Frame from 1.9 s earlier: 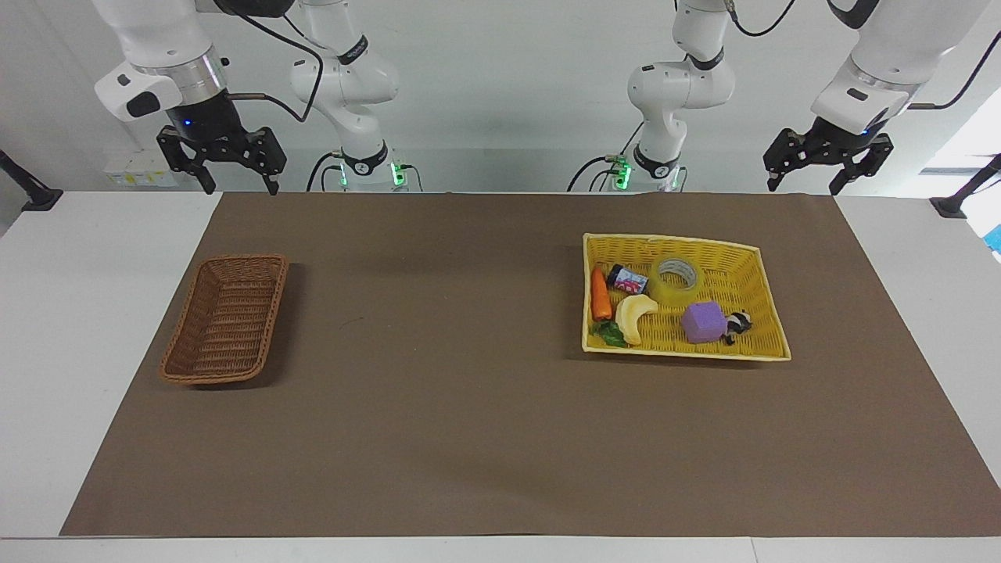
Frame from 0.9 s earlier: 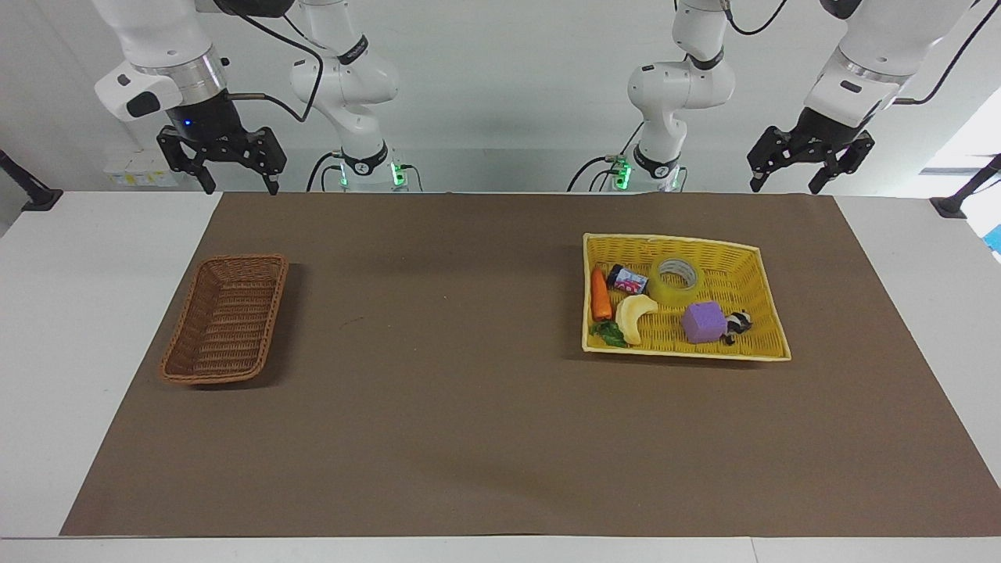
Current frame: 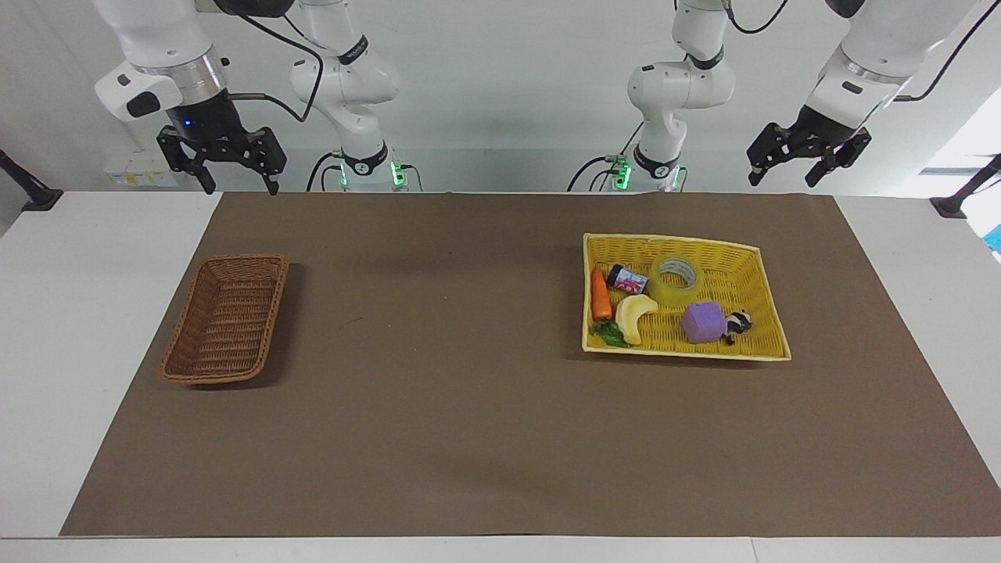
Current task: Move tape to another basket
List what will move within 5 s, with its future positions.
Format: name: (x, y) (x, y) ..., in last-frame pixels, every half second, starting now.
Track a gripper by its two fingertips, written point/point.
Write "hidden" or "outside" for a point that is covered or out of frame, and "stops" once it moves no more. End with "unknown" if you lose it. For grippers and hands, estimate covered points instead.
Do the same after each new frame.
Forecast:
yellow tape roll: (676, 281) (676, 281) (676, 281) (676, 281) (676, 281) (677, 281) (677, 272) (694, 254) (670, 235) (592, 232) (516, 214)
robot's left gripper: (756, 182)/(809, 182) (752, 191)/(801, 190) (736, 225)/(781, 221) (713, 252)/(754, 248) (689, 266)/(727, 262) (681, 283)/(702, 280) (690, 277)/(699, 276) (710, 257)/(720, 257) (685, 239)/(695, 238) (607, 232)/(617, 229) (527, 214)/(537, 212)

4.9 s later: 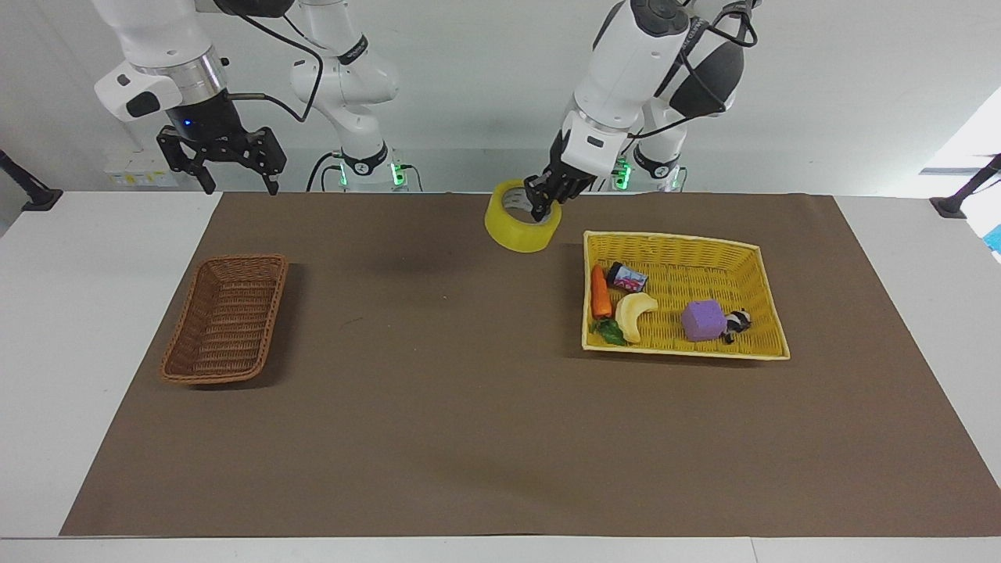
yellow tape roll: (522, 216) (463, 196) (460, 195) (461, 200) (463, 202) (463, 202) (463, 202) (465, 203) (465, 203) (460, 201) (446, 195)
robot's left gripper: (536, 217)/(545, 214) (475, 199)/(484, 196) (471, 199)/(480, 196) (473, 202)/(481, 199) (474, 203)/(483, 200) (474, 203)/(483, 200) (474, 203)/(483, 200) (475, 205)/(483, 202) (475, 204)/(483, 202) (472, 203)/(481, 200) (457, 196)/(466, 194)
robot's right gripper: (214, 190)/(273, 191) (214, 190)/(273, 191) (214, 190)/(273, 191) (214, 190)/(273, 191) (214, 190)/(273, 191) (214, 190)/(273, 191) (214, 190)/(273, 191) (218, 190)/(277, 190) (309, 194)/(364, 180) (370, 196)/(419, 171) (391, 214)/(437, 185)

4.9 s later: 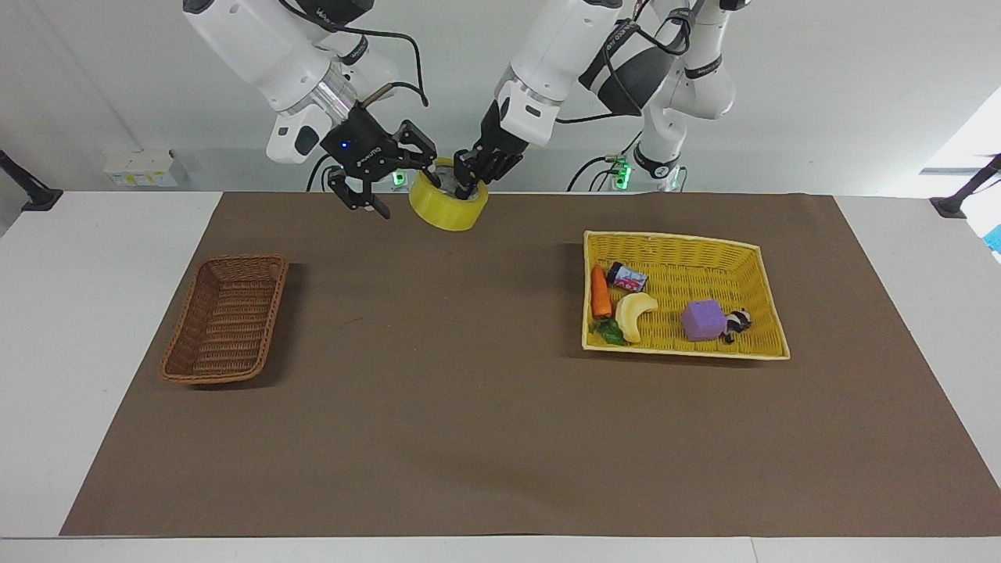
yellow tape roll: (447, 195) (435, 194) (423, 196) (386, 208) (311, 222) (251, 257) (232, 302) (231, 310) (229, 318) stops
robot's left gripper: (460, 198)/(469, 196) (444, 194)/(453, 193) (436, 183)/(458, 183) (477, 173)/(512, 170) (572, 209)/(603, 197) (680, 236)/(715, 222) (752, 239)/(797, 232) (767, 228)/(823, 227) (779, 223)/(834, 222) (772, 218)/(826, 219) (772, 212)/(824, 212)
robot's right gripper: (391, 213)/(437, 185) (406, 213)/(436, 193) (409, 213)/(415, 209) (375, 222)/(376, 221) (294, 231)/(295, 230) (232, 263)/(233, 263) (226, 311)/(227, 311) (221, 316)/(222, 316) (206, 322)/(232, 316) (182, 324)/(227, 324) (220, 272)/(271, 279)

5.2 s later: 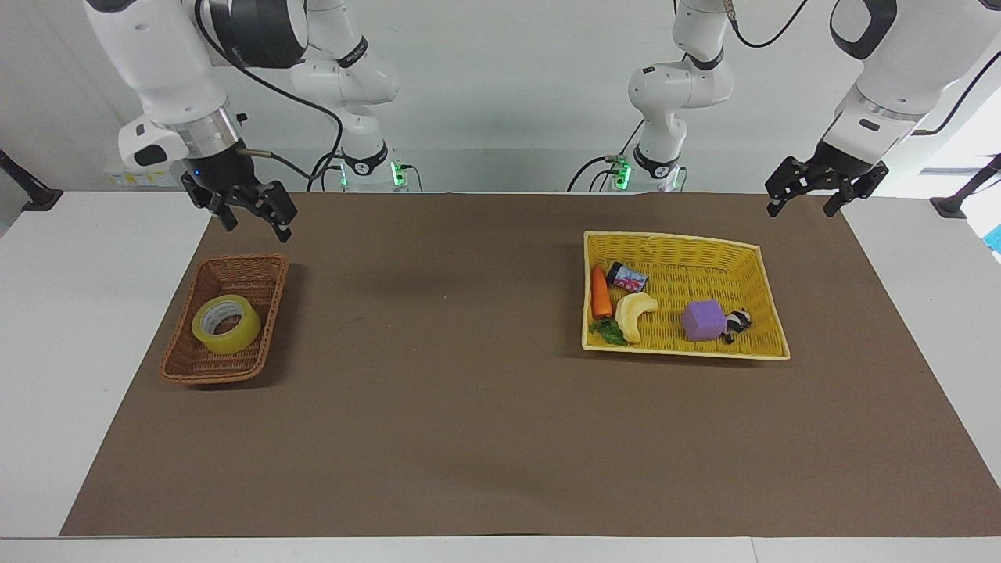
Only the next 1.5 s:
robot's right gripper: (234, 230)/(284, 240) (216, 175)/(267, 187) stops

